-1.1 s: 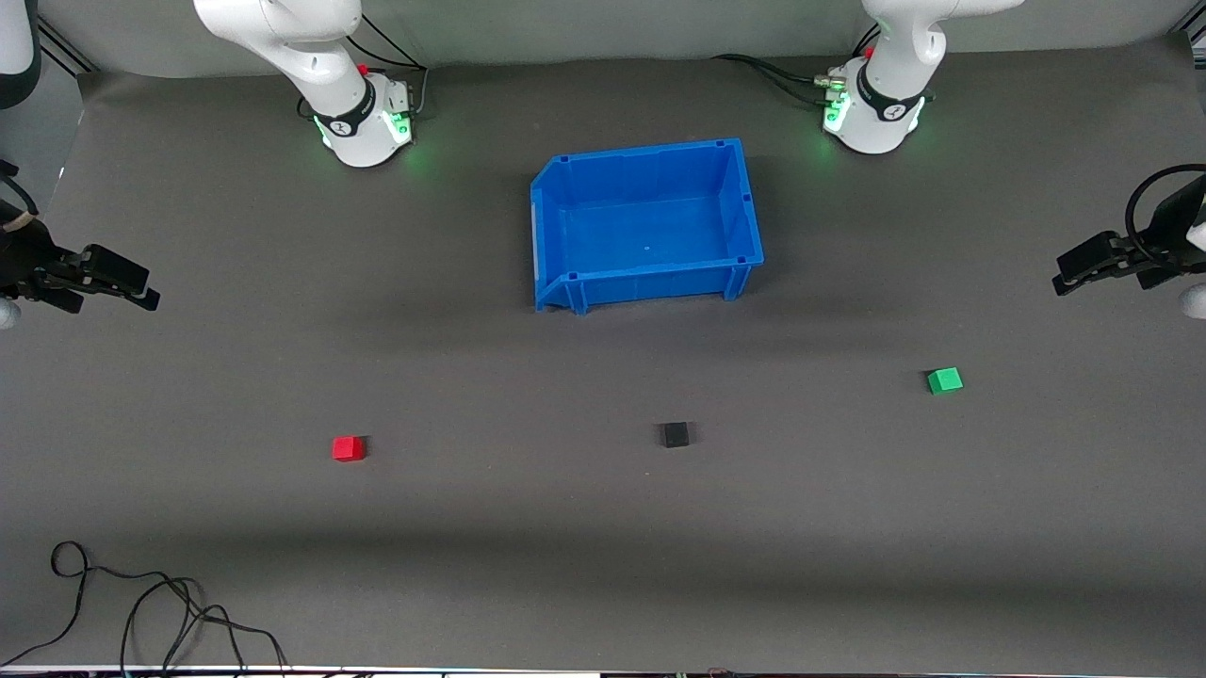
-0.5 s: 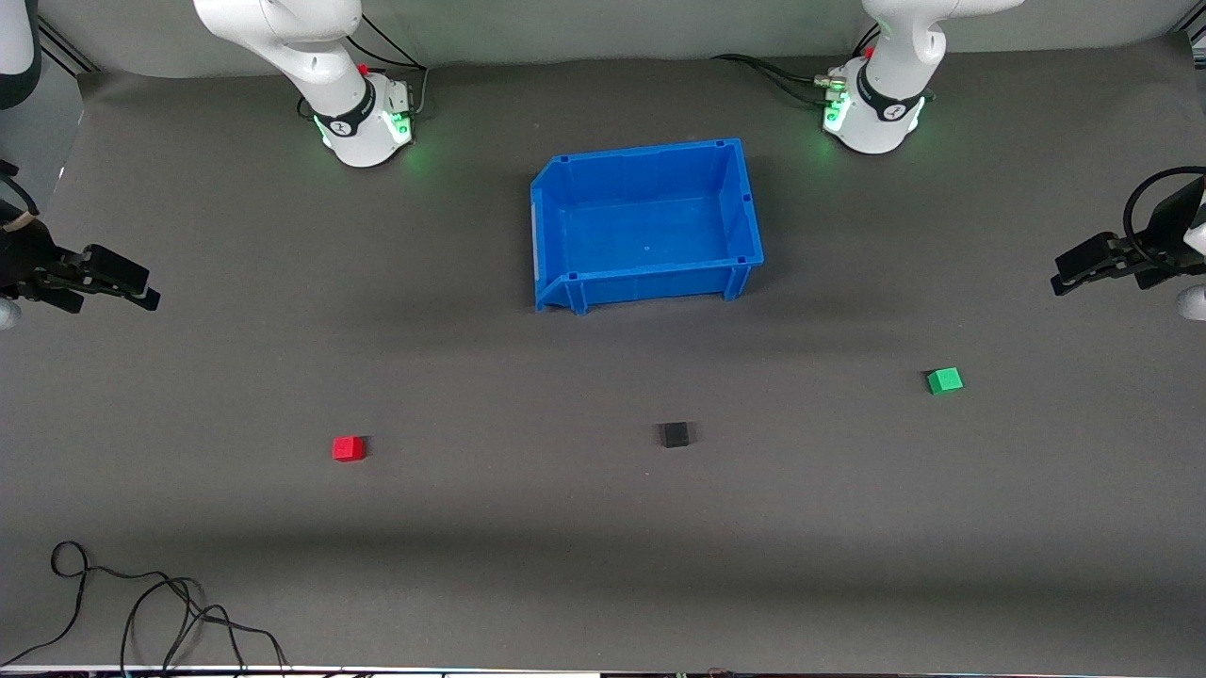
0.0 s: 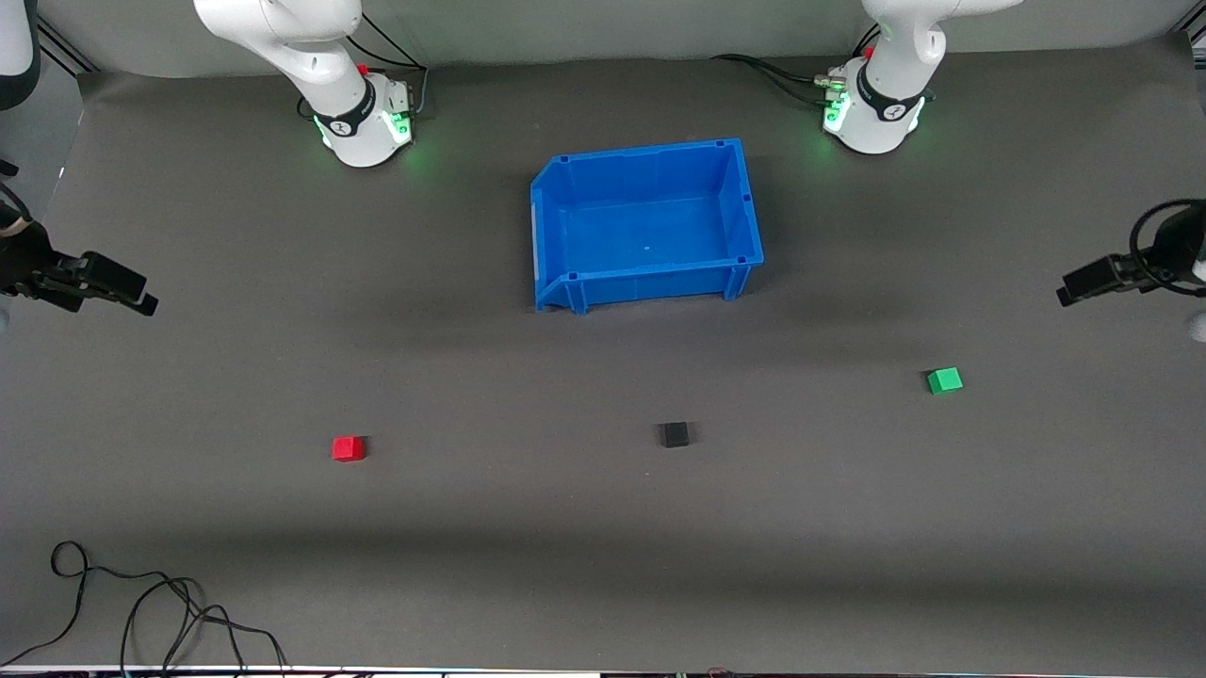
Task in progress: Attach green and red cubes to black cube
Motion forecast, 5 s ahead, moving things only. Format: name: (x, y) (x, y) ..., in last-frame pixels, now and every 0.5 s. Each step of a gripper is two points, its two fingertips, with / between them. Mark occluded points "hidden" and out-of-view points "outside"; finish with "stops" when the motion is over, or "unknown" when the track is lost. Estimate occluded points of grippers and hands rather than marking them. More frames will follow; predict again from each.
red cube: (349, 448) (349, 448) (349, 448) (349, 448) (349, 448) (349, 448) (356, 449) (380, 451) (403, 454) (507, 437) (571, 421)
green cube: (944, 380) (944, 380) (944, 380) (944, 380) (944, 380) (944, 382) (930, 392) (884, 405) (838, 418) (774, 434) (735, 435)
robot's left gripper: (1062, 298)/(1134, 286) (1048, 360)/(1093, 321) (1005, 383)/(1022, 330) (980, 391)/(975, 342) (975, 407)/(957, 363) (952, 407)/(939, 373) (946, 401)/(940, 382) (939, 421)/(934, 401) (843, 429)/(841, 409) (771, 452)/(767, 432) (740, 449)/(736, 429)
robot's right gripper: (84, 306)/(153, 309) (121, 322)/(152, 368) (187, 335)/(187, 401) (273, 395)/(274, 454) (320, 407)/(316, 459) (339, 412)/(334, 460) (339, 418)/(334, 463) (343, 437)/(341, 458) (381, 446)/(380, 468) (508, 427)/(510, 449) (567, 415)/(574, 434)

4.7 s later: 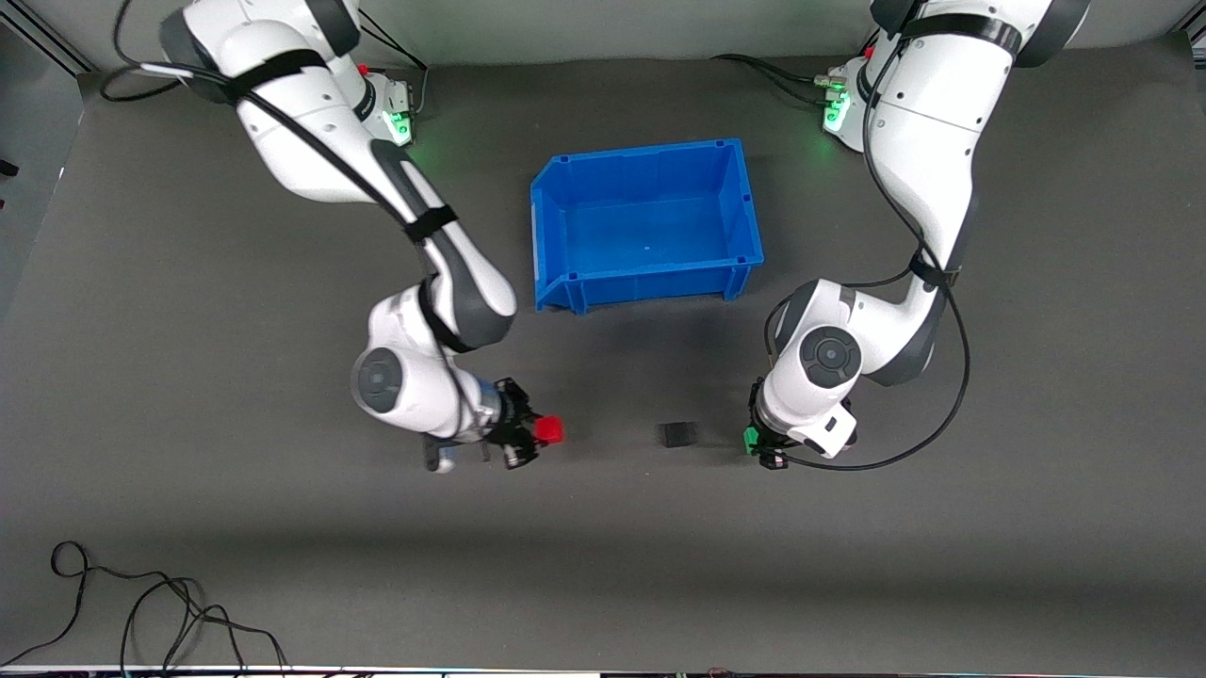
red cube: (546, 429) (585, 417) (603, 422) (622, 428) (639, 433) (648, 431) stops
green cube: (754, 439) (725, 433) (715, 433) (705, 433) (695, 433) stops
robot's left gripper: (757, 452)/(753, 432) (723, 446)/(719, 426) (701, 448)/(698, 429) (696, 447)/(693, 428) (693, 446)/(690, 426) (693, 451)/(688, 421) (728, 468)/(721, 416) (844, 451)/(858, 396) (961, 385)/(1009, 353) (1033, 326)/(1105, 318) (1053, 292)/(1132, 287)
robot's right gripper: (538, 422)/(542, 444) (577, 411)/(585, 430) (604, 412)/(610, 431) (618, 420)/(622, 440) (632, 426)/(635, 446) (639, 423)/(642, 443) (632, 419)/(639, 467) (536, 436)/(554, 487) (359, 405)/(398, 452) (207, 355)/(261, 385) (87, 340)/(151, 349)

